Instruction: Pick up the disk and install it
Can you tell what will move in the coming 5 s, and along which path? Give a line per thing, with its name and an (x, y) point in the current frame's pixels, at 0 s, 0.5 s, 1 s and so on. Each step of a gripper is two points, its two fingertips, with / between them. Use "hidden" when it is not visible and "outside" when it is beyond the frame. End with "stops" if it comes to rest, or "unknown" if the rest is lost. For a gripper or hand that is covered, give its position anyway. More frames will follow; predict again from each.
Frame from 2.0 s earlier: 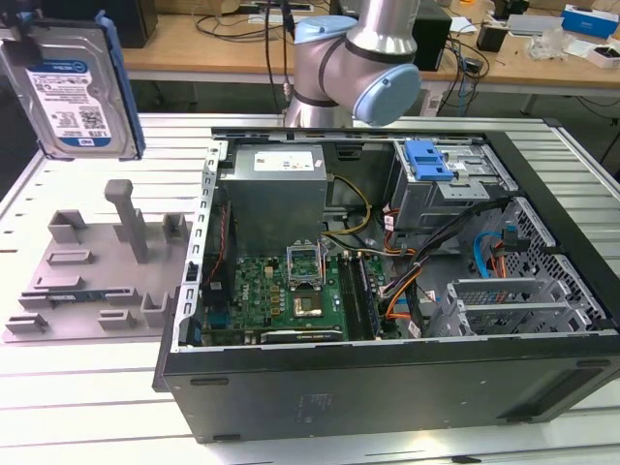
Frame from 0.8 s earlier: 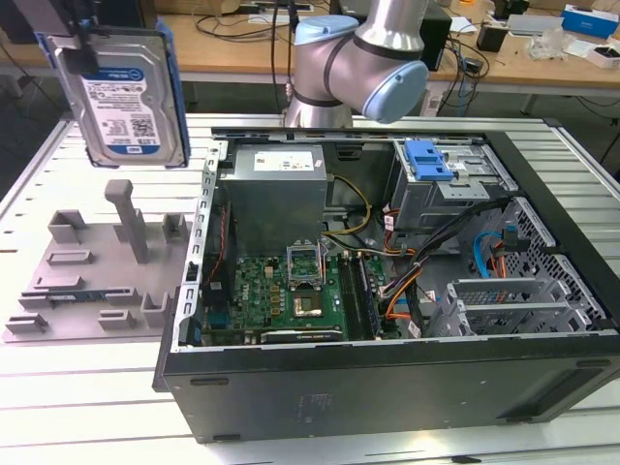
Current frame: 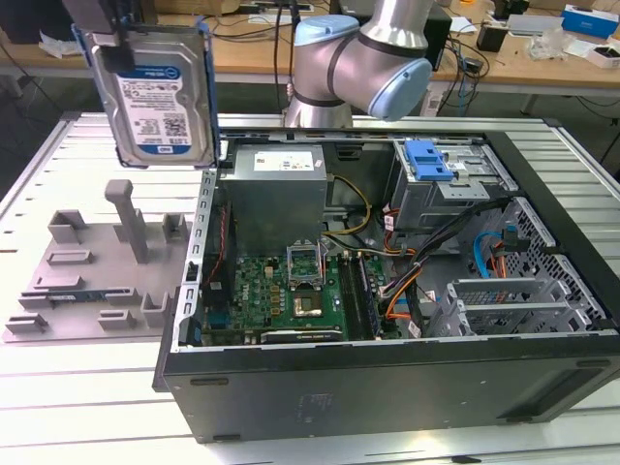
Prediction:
hard disk in blue caddy: (151, 97) (175, 101) (207, 107) (248, 116) (290, 125) (319, 133) (342, 144) (368, 154) (395, 163) (413, 167) (420, 169)
gripper: (128, 56)/(121, 69) (157, 61)/(151, 74) (178, 67)/(173, 80) (216, 74)/(213, 88) (258, 81)/(258, 96) (290, 89)/(292, 104) (308, 97)/(311, 113) (336, 107)/(340, 125) (369, 118)/(376, 137) (393, 124)/(402, 143) (394, 124)/(403, 144)

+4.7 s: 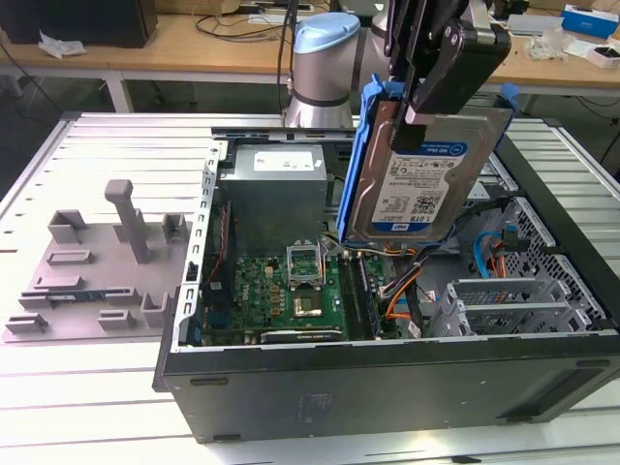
hard disk in blue caddy: (419, 169) (420, 169) (420, 169) (420, 169) (420, 167) (419, 166) (420, 165) (425, 169) (431, 172) (436, 175) (442, 178)
gripper: (394, 124)/(403, 144) (394, 124)/(403, 144) (395, 124)/(404, 144) (395, 124)/(404, 144) (396, 124)/(404, 144) (396, 124)/(404, 144) (396, 121)/(404, 141) (398, 122)/(406, 142) (397, 122)/(406, 143) (401, 127)/(410, 147) (414, 134)/(424, 155)

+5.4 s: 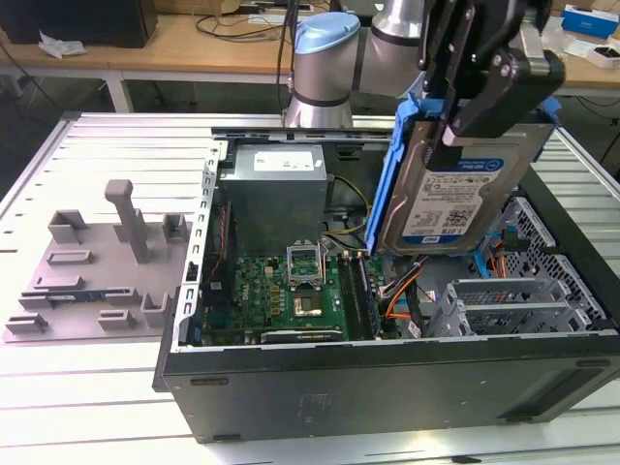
hard disk in blue caddy: (454, 183) (470, 191) (486, 197) (503, 201) (524, 203) (545, 204) (561, 205) (568, 206) (570, 206) (569, 207) (566, 211)
gripper: (426, 138)/(436, 160) (441, 147)/(452, 170) (457, 154)/(470, 177) (478, 158)/(492, 182) (501, 159)/(516, 183) (523, 160)/(540, 184) (538, 162)/(556, 185) (551, 163)/(569, 187) (551, 163)/(569, 187) (549, 164)/(567, 188) (546, 169)/(564, 193)

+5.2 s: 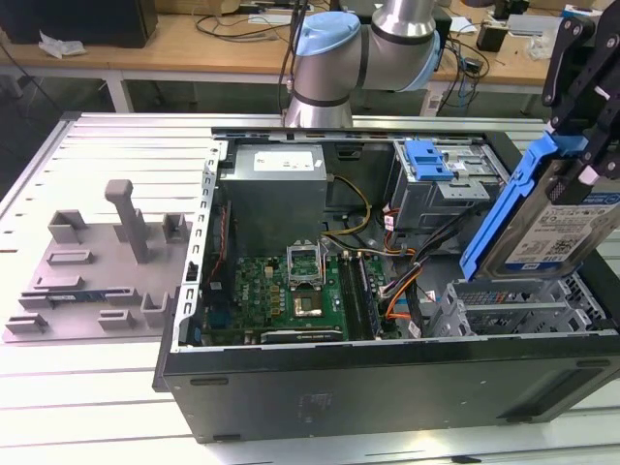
hard disk in blue caddy: (565, 213) (565, 216) (564, 219) (563, 223) (562, 225) (561, 228) (560, 230) (559, 233) (558, 236) (555, 240) (552, 244)
gripper: (546, 171)/(563, 194) (546, 174)/(564, 198) (546, 177)/(563, 201) (544, 180)/(561, 205) (543, 183)/(560, 208) (543, 186)/(559, 211) (543, 189)/(559, 214) (542, 192)/(558, 217) (540, 196)/(556, 220) (537, 200)/(553, 225) (535, 205)/(550, 230)

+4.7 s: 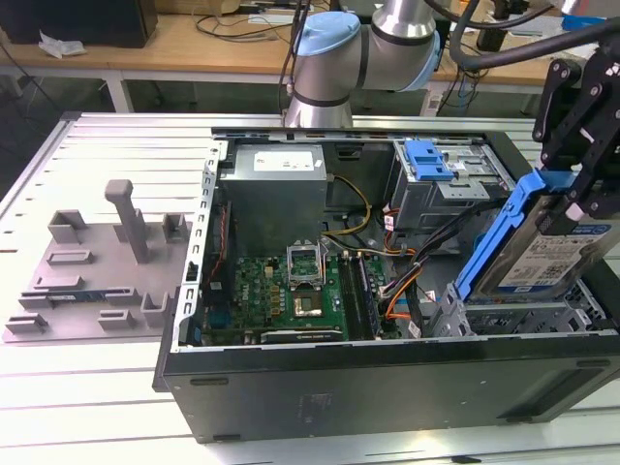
hard disk in blue caddy: (554, 241) (551, 246) (548, 251) (544, 257) (540, 265) (516, 293) (487, 325) stops
gripper: (536, 202)/(552, 227) (533, 209)/(548, 233) (529, 214)/(544, 239) (526, 220)/(540, 245) (521, 228)/(535, 253) (515, 238)/(529, 263) (511, 230)/(534, 272) (511, 230)/(534, 272) (511, 230)/(534, 272) (511, 230)/(534, 272) (502, 222)/(524, 261)

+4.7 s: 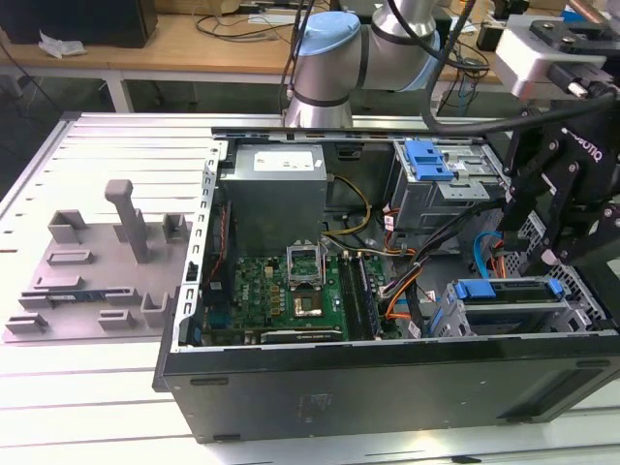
gripper: (509, 229)/(532, 269) (498, 219)/(521, 256) (505, 220)/(531, 253) (515, 220)/(540, 252) (509, 210)/(534, 235) (503, 197)/(527, 219) (518, 198)/(544, 220) (530, 205)/(558, 225) (526, 215)/(550, 236) (513, 234)/(523, 244) (511, 232)/(522, 242)

